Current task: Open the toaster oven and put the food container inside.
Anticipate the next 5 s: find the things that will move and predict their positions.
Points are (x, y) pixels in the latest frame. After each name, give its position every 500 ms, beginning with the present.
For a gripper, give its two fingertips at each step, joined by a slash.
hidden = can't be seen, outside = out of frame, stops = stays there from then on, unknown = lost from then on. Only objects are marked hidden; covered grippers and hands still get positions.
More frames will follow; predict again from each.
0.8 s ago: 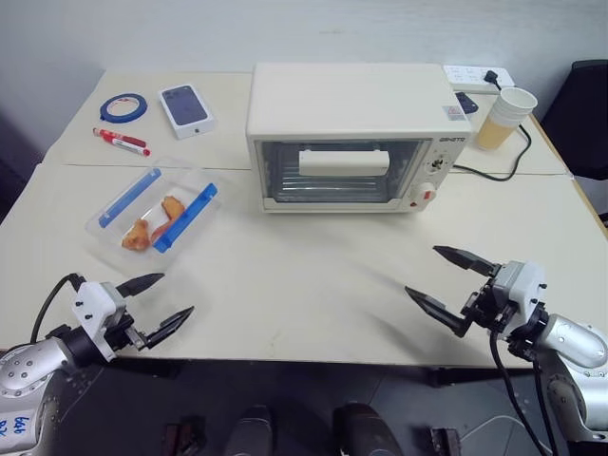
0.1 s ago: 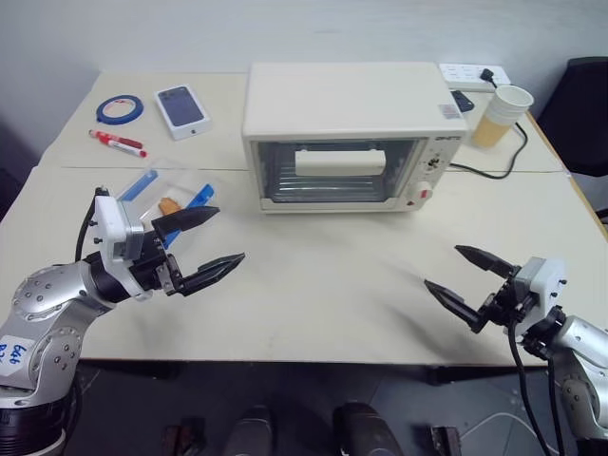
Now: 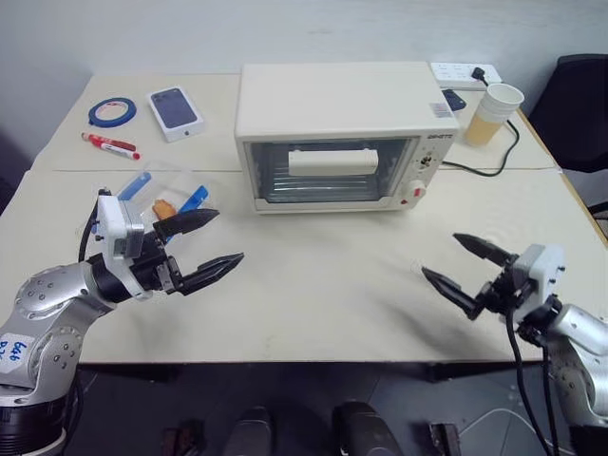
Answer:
glass oven door with white handle: (335, 172) (335, 172) (337, 183) (337, 196) (339, 217) (338, 240) (334, 246) stops
left gripper: (219, 212)/(244, 254) (205, 218)/(231, 253) (197, 219)/(220, 247) (222, 193)/(233, 206) (258, 202)/(260, 206) (277, 239)/(278, 242) (225, 250)/(236, 264) (71, 280)/(105, 287) (63, 251)/(82, 254) (105, 225)/(107, 231) (108, 238)/(111, 244)
right gripper: (453, 235)/(422, 268) (404, 187)/(376, 217) (380, 192)/(354, 227) (378, 212)/(352, 253) (406, 242)/(380, 282) (435, 252)/(410, 291) (409, 218)/(384, 266) (358, 211)/(341, 266) (348, 213)/(332, 270) stops

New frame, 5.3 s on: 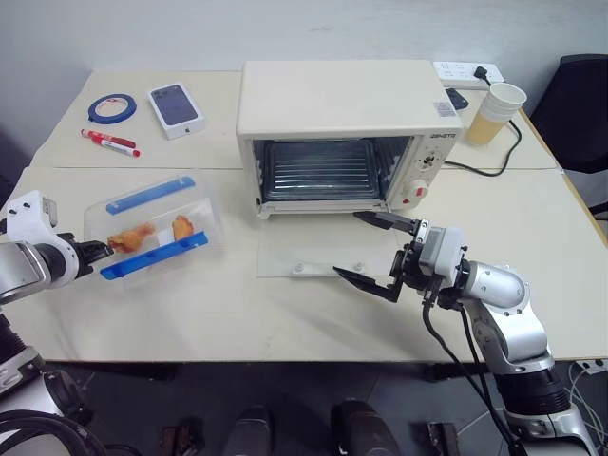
clear food container with blue clips: (153, 230) (159, 226) (276, 237) (315, 226) (321, 231) (321, 231) (322, 227) (326, 207) (331, 183) (330, 170) (329, 167)
left gripper: (110, 246)/(113, 252) (110, 228)/(111, 232) (227, 226)/(228, 231) (265, 213)/(265, 218) (269, 211)/(271, 218) (225, 242)/(230, 254) (258, 270)/(259, 273) (292, 238)/(293, 242) (305, 219)/(306, 223) (289, 218)/(290, 221) (255, 238)/(256, 242)
right gripper: (353, 214)/(333, 267) (382, 221)/(360, 271) (435, 232)/(405, 276) (435, 233)/(401, 276) (431, 244)/(400, 284) (395, 293)/(386, 319) (353, 287)/(352, 291) (368, 248)/(366, 252) (366, 221)/(364, 224) (377, 215)/(376, 219) (394, 237)/(392, 241)

